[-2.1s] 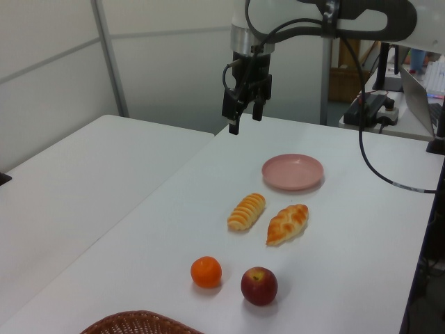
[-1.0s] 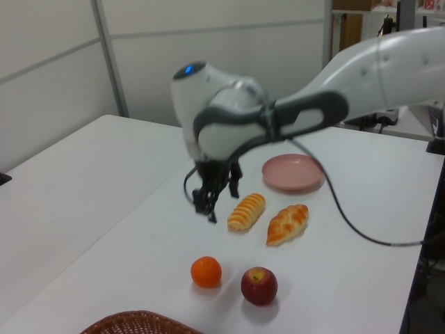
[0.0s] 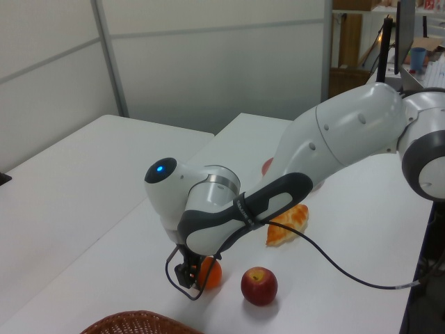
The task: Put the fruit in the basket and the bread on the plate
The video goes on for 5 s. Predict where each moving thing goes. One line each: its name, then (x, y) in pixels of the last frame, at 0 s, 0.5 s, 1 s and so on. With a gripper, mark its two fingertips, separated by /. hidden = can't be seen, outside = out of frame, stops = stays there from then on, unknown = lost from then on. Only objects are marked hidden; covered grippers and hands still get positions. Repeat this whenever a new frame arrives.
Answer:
orange: (207, 272) (204, 271) (175, 255) (159, 322) hidden hidden hidden hidden hidden hidden hidden
striped bread roll: hidden hidden (247, 212) (247, 212) (247, 212) (247, 212) (247, 212) (247, 212) (245, 210) (256, 186) (276, 159)
gripper: (216, 259)/(197, 287) (214, 262)/(197, 285) (185, 247)/(164, 271) (169, 308)/outside (172, 325)/outside (189, 251)/(158, 278) (242, 183)/(210, 193) (256, 200)/(226, 198) (258, 219)/(230, 215) (258, 195)/(243, 191) (286, 155)/(277, 152)

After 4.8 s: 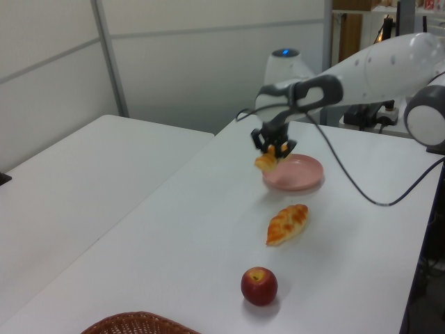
striped bread roll: (272, 157) (283, 162) (284, 167) (282, 169) (282, 170) (282, 170) hidden (282, 170) (282, 170) (282, 170) hidden
red apple: (259, 286) (259, 286) (259, 286) (259, 286) (259, 286) (259, 286) (259, 286) (259, 286) (259, 287) (251, 275) (223, 272)
gripper: (274, 165)/(264, 162) (291, 165)/(285, 163) (287, 172)/(275, 168) (294, 167)/(268, 162) (271, 177)/(240, 178) (258, 236)/(230, 254) (256, 258)/(233, 283) (259, 267)/(238, 294) (269, 282)/(251, 311) (265, 268)/(246, 294) (234, 263)/(212, 292)

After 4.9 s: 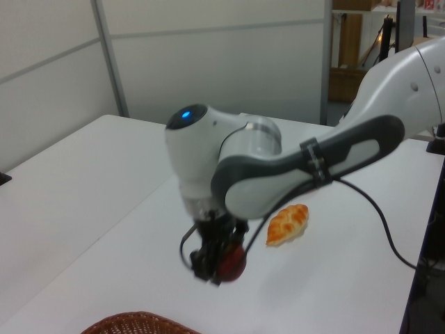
red apple: (227, 262) (198, 331) hidden hidden hidden hidden hidden hidden hidden hidden hidden
braided bread: (287, 225) (287, 225) (287, 225) (287, 225) (287, 225) (287, 225) (288, 224) (291, 218) (294, 201) (290, 180) (290, 174)
gripper: (240, 253)/(218, 280) (213, 320)/outside (197, 330)/outside (200, 252)/(162, 275) (264, 196)/(229, 201) (276, 219)/(245, 216) (291, 219)/(261, 216) (297, 221)/(275, 222) (298, 200)/(291, 200) (290, 177)/(284, 176) (296, 161)/(290, 159)

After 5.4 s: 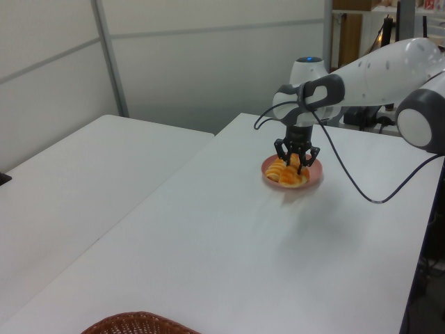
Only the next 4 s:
gripper: (298, 173)/(289, 171) (298, 162)/(275, 155) (265, 181)/(233, 184) (259, 173)/(234, 189) (277, 144)/(257, 160) (282, 138)/(262, 153) (282, 136)/(263, 152) (282, 134)/(263, 149) (282, 131)/(263, 146)

